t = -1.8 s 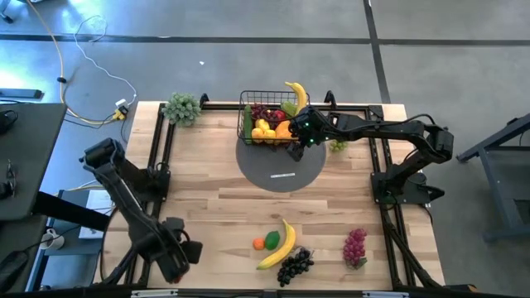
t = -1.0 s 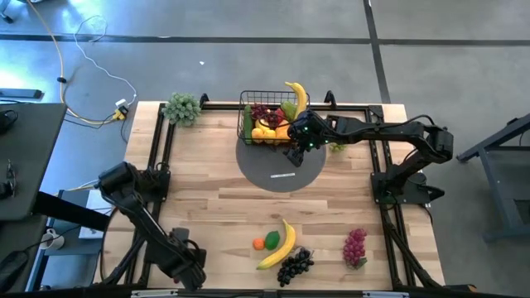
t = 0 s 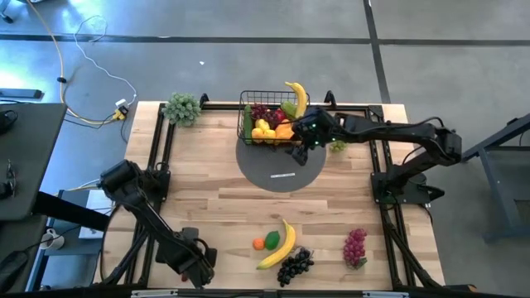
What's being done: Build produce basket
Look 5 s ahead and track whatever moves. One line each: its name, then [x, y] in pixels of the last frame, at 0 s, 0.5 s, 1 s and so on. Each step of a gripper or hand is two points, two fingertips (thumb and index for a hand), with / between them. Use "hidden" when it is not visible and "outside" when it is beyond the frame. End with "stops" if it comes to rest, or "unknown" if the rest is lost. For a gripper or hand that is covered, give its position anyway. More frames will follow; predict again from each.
dark red pepper: [184, 269] hidden [238, 169] [248, 124] [248, 118] [248, 122] stops
robot's left gripper: [186, 258]/[190, 258] [219, 220]/[223, 220] [239, 163]/[242, 164] [251, 115]/[254, 116] [249, 107]/[252, 108] [249, 111]/[254, 114] [245, 106]/[252, 110] [248, 97]/[254, 104] [239, 104]/[244, 112] [229, 111]/[234, 119] [232, 107]/[237, 115]
robot's right gripper: [285, 151]/[289, 141] [287, 148]/[292, 137] [288, 148]/[293, 138] [287, 141]/[294, 133] [288, 130]/[298, 124] [289, 127]/[299, 123] [289, 126]/[299, 123] [295, 127]/[307, 127] [306, 133]/[319, 135] [331, 126]/[344, 130] [340, 123]/[353, 126]

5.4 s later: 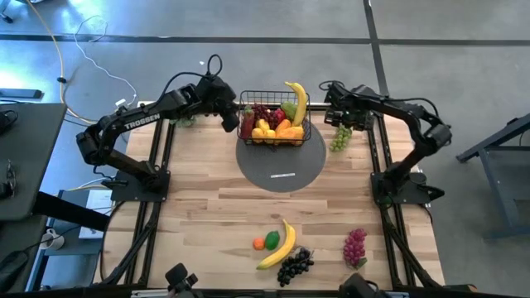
green grape bunch: [341, 137] [342, 137] [342, 137] [342, 128] [332, 101] [304, 83] [285, 91] [279, 95] [276, 97] [273, 99] [269, 100]
robot's right gripper: [339, 127]/[352, 130] [336, 137]/[349, 138] [341, 139]/[346, 139] [343, 130]/[344, 130] [337, 93]/[338, 93] [301, 73]/[301, 73] [272, 98]/[273, 97] [269, 103]/[271, 100] [264, 104]/[270, 96] [270, 98]/[278, 93] [269, 108]/[275, 100]

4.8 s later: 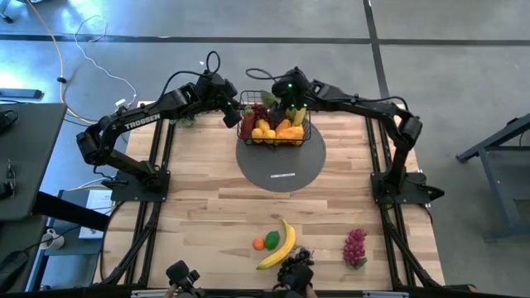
robot's left gripper: [233, 94]/[239, 103] [234, 94]/[240, 104] [237, 109]/[242, 118] [246, 130]/[249, 140] [249, 159]/[254, 167] [246, 196]/[248, 207] [248, 212]/[248, 225] [261, 223]/[261, 237] [260, 234]/[259, 247] [260, 236]/[259, 249] [260, 239]/[258, 252]
robot's right gripper: [269, 105]/[275, 98] [270, 105]/[277, 98] [276, 116]/[285, 110] [286, 142]/[294, 135] [291, 143]/[300, 136] [297, 145]/[306, 137] [302, 143]/[311, 135] [303, 142]/[312, 134] stops

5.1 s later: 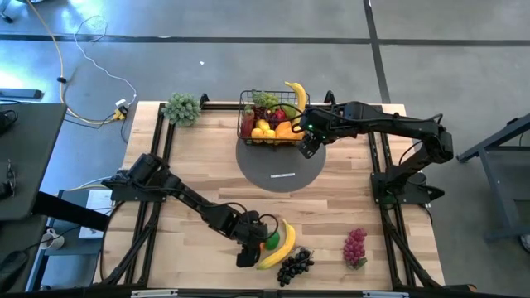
small orange fruit: [258, 243] [253, 239] [260, 199] [261, 153] [261, 124] [260, 124] [266, 123] [277, 124] stops
robot's left gripper: [260, 238]/[259, 251] [255, 231]/[255, 237] [259, 199]/[259, 205] [260, 144]/[261, 150] [258, 118]/[260, 123] [260, 122]/[262, 128] [259, 120]/[263, 130] [257, 113]/[261, 123] [255, 111]/[260, 122] [252, 114]/[257, 125] [252, 115]/[257, 125]
robot's right gripper: [307, 142]/[316, 134] [307, 142]/[316, 134] [308, 141]/[317, 133] [308, 137]/[319, 130] [307, 139]/[318, 135] [313, 160]/[325, 157] [322, 189]/[335, 189] [335, 216]/[348, 217] [347, 239]/[361, 239] [350, 244]/[363, 244] [348, 251]/[361, 251]

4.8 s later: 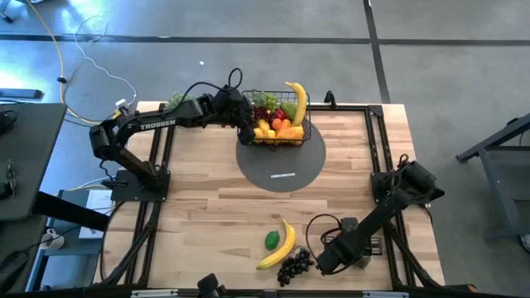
red-purple grape bunch: [355, 248] [355, 250] [342, 231] [329, 212] [316, 193] [291, 148] [289, 105] [282, 95] [274, 111] stops
hand on the right: outside outside outside outside outside outside outside [324, 296]/[327, 290] [313, 296]/[310, 286] [316, 294]/[310, 278] [319, 296]/[316, 283]
robot's left gripper: [252, 115]/[257, 125] [252, 115]/[257, 125] [251, 116]/[256, 127] [241, 128]/[245, 138] [235, 129]/[240, 140] [231, 120]/[237, 131] [229, 118]/[235, 128] stops
robot's right gripper: [350, 247]/[364, 247] [352, 253]/[364, 253] [357, 253]/[358, 253] [339, 237]/[340, 237] [319, 199]/[319, 199] [296, 153]/[296, 153] [295, 107]/[295, 106] [286, 97]/[286, 97] [280, 111]/[280, 111] [279, 111]/[279, 105] [282, 117]/[283, 107]

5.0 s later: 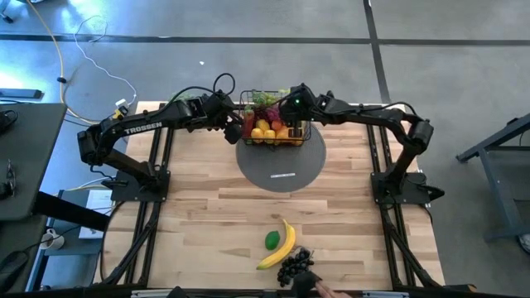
robot's left gripper: [228, 116]/[236, 124] [232, 122]/[240, 131] [242, 144]/[246, 156] [250, 171]/[250, 184] [253, 189]/[258, 200] [255, 200]/[260, 211] [238, 203]/[243, 215] [219, 200]/[224, 212] [215, 199]/[221, 210] stops
robot's right gripper: [282, 117]/[283, 107] [285, 113]/[287, 103] [289, 111]/[295, 103] [293, 117]/[302, 110] [304, 131]/[314, 126] [310, 138]/[320, 133] [311, 169]/[318, 160] [309, 208]/[312, 197] [303, 234]/[299, 221] [290, 230]/[297, 224] [288, 235]/[298, 231]

